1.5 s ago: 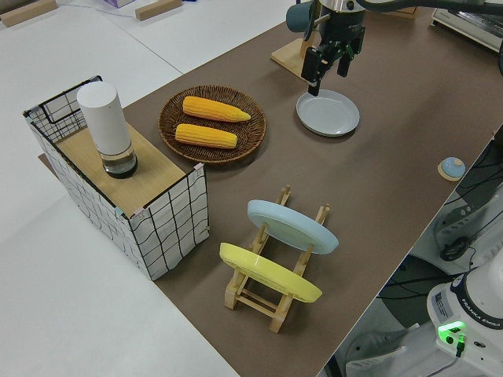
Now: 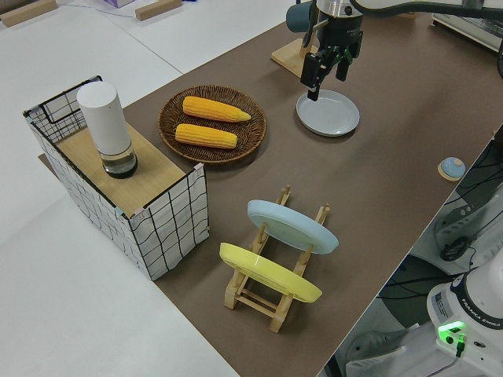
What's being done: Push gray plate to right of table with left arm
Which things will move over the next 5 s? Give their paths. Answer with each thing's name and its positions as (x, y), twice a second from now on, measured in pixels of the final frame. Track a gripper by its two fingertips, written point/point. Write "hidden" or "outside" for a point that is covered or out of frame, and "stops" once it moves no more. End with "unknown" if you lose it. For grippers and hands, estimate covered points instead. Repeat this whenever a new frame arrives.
black robot gripper: (312, 99)/(340, 79) (315, 104)/(334, 82) (318, 109)/(328, 85) (320, 117)/(326, 91) (322, 127)/(328, 101) (323, 137)/(330, 111) (324, 141)/(330, 115) (325, 143)/(331, 118) (325, 144)/(331, 120) (330, 139)/(334, 123) (335, 134)/(337, 127)

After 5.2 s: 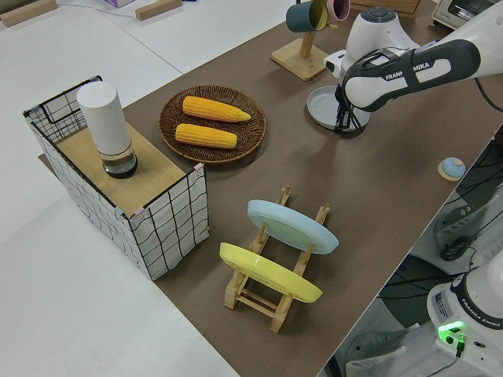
gray plate: (339, 108) (353, 99) (367, 90) (380, 82) (388, 75) (395, 69) (400, 66) (404, 63) stops
black robot gripper: (337, 132)/(339, 128) (353, 122)/(355, 118) (370, 112)/(371, 108) (384, 103)/(385, 99) (393, 95)/(393, 92) (400, 88)/(401, 84) (404, 87)/(404, 77) (408, 86)/(408, 70) (408, 79)/(406, 60) (402, 69)/(399, 48) (388, 59)/(391, 40)

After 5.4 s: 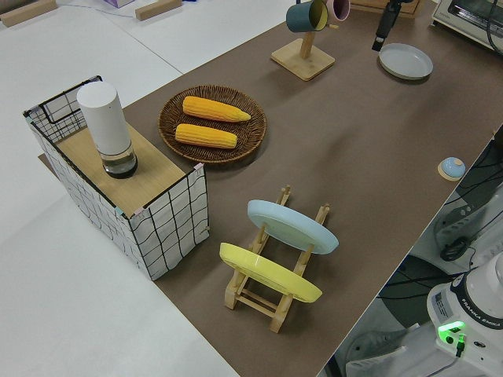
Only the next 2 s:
black robot gripper: (376, 50)/(384, 33) (352, 52)/(366, 37) (332, 65)/(353, 47) (319, 74)/(345, 54) (322, 76)/(348, 55)

